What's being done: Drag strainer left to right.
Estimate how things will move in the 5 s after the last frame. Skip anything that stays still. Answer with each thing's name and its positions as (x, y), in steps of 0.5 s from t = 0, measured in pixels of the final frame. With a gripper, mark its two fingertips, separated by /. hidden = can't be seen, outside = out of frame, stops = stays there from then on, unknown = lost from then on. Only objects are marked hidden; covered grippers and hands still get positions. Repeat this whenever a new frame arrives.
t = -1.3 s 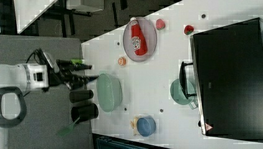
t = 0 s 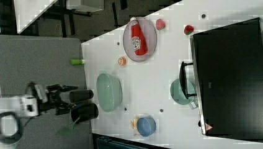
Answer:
green oval strainer: (109, 93) (109, 93) (110, 93) (110, 93) (111, 92) (114, 91) (119, 91) (127, 89) (137, 87) (146, 86) (154, 85)
robot gripper: (78, 88)/(76, 106) (88, 93)/(89, 110) (99, 90)/(101, 106) (109, 87)/(112, 103) (113, 84)/(116, 100) (116, 83)/(119, 99) (122, 83)/(124, 100) (132, 80)/(133, 99) (143, 78)/(144, 97) (154, 75)/(155, 97) (164, 74)/(165, 96)

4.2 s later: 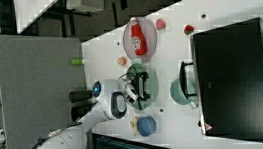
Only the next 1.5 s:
green oval strainer: (142, 86) (150, 86) (157, 85) (158, 86)
robot gripper: (148, 76)/(150, 97) (159, 75)/(160, 96) (168, 74)/(168, 96) (160, 83)/(162, 101)

